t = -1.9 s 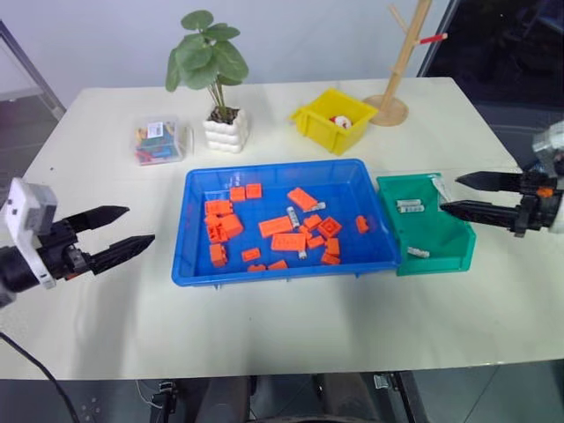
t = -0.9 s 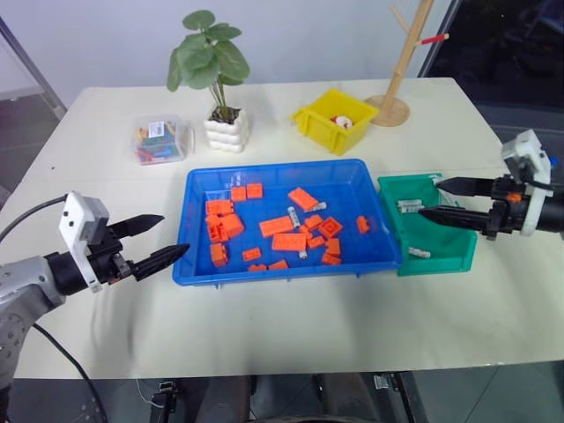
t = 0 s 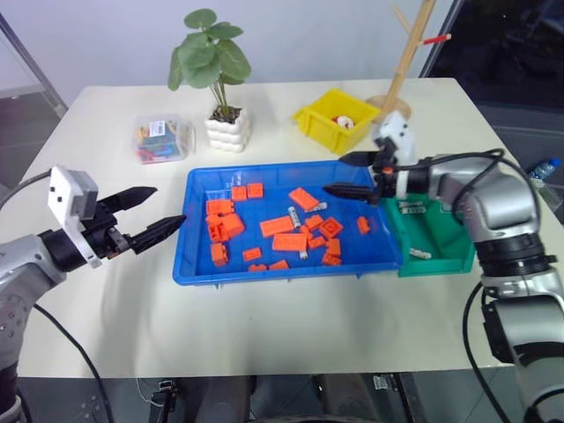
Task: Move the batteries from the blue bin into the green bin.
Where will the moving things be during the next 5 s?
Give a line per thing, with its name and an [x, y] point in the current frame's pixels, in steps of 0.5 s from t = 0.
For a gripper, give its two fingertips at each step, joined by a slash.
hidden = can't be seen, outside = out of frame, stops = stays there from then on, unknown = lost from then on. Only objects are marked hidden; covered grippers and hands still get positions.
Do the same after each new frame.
long orange brick: [288, 241] [288, 241] [288, 241] [288, 241] [288, 241] [286, 242] [275, 230] [256, 205] stops
small orange brick: [304, 233] [304, 233] [304, 233] [304, 233] [304, 233] [304, 233] [304, 233] [304, 233] [304, 233] [306, 234] [316, 234]
left gripper: [158, 189]/[187, 217] [167, 192]/[196, 219] [168, 195]/[198, 222] [169, 198]/[200, 224] [172, 192]/[204, 220] [173, 187]/[204, 216] [172, 186]/[203, 216] [173, 188]/[204, 218] [180, 189]/[209, 221] [180, 188]/[210, 219] [177, 187]/[208, 216]
right gripper: [338, 159]/[323, 188] [285, 195]/[278, 226] [280, 204]/[276, 238] [274, 214]/[274, 251] [278, 221]/[278, 257] [283, 229]/[282, 253] [274, 215]/[271, 238] [260, 177]/[251, 212] [299, 204]/[296, 241] [297, 225]/[298, 263] [298, 229]/[300, 265]

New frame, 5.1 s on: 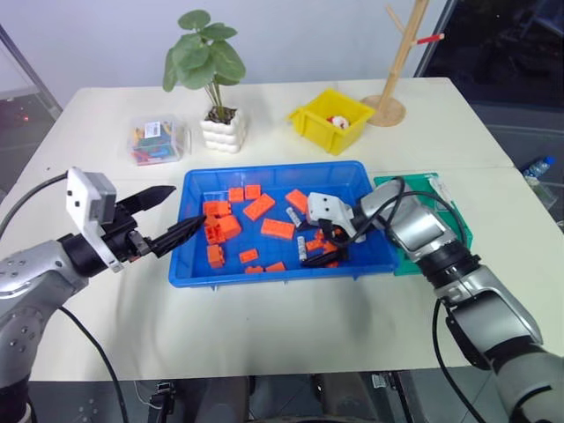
grey battery: [301, 248] [301, 249] [349, 183] [406, 196] [409, 223] hidden hidden hidden hidden hidden hidden
grey battery: [293, 217] [293, 217] [298, 218] [295, 217] [295, 217] [300, 218] [296, 217] [293, 217] [291, 220] [290, 221] [358, 195]
long orange brick: [278, 229] [278, 229] [283, 229] [279, 229] [278, 229] [284, 229] [280, 229] [278, 229] [267, 226] [254, 240] [254, 240]
left gripper: [176, 187]/[207, 216] [175, 185]/[207, 213] [211, 179]/[234, 214] [229, 193]/[242, 232] [228, 198]/[240, 237] [214, 196]/[227, 234] [203, 196]/[222, 233] [202, 194]/[225, 229] [203, 192]/[227, 226] [204, 191]/[227, 226] [228, 188]/[245, 225]
right gripper: [298, 229]/[300, 264] [298, 236]/[301, 263] [351, 170]/[343, 197] [411, 185]/[396, 209] [421, 188]/[402, 217] [329, 188]/[312, 215] [305, 212]/[290, 240] [300, 212]/[287, 241] [291, 215]/[288, 226] [292, 216]/[288, 225] [362, 191]/[356, 200]

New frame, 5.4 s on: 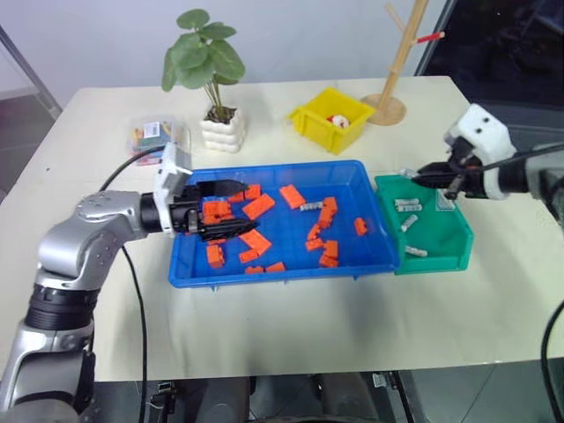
grey battery: [409, 223] [422, 234] [422, 234] hidden hidden hidden hidden hidden hidden hidden [422, 234]
grey battery: [412, 174] [429, 240] [429, 240] hidden hidden hidden hidden hidden hidden hidden [429, 240]
grey battery: [311, 206] [311, 206] [311, 206] [311, 206] [311, 206] hidden hidden hidden [309, 206] [308, 205] [326, 155]
long orange brick: [292, 197] [292, 197] [292, 197] [292, 197] [292, 197] [283, 197] [259, 198] [272, 243] stops
square orange brick: [326, 218] [326, 218] [326, 218] [326, 218] [324, 218] [321, 220] [320, 220] hidden [326, 219] [337, 220] [345, 220]
left gripper: [248, 186]/[259, 224] [256, 180]/[267, 217] [229, 178]/[244, 215] [212, 181]/[234, 217] [207, 182]/[232, 215] [206, 181]/[232, 213] [205, 181]/[230, 213] [205, 175]/[229, 209] [211, 182]/[234, 217] [212, 187]/[237, 222] [225, 169]/[248, 204]
right gripper: [418, 171]/[411, 180] [434, 182]/[408, 211] [358, 172]/[341, 202] [304, 171]/[289, 197] [299, 184]/[282, 207] [294, 191]/[281, 207] [272, 191]/[263, 208] [285, 225]/[277, 249] [316, 192]/[303, 222] [309, 200]/[304, 209] [326, 151]/[322, 160]

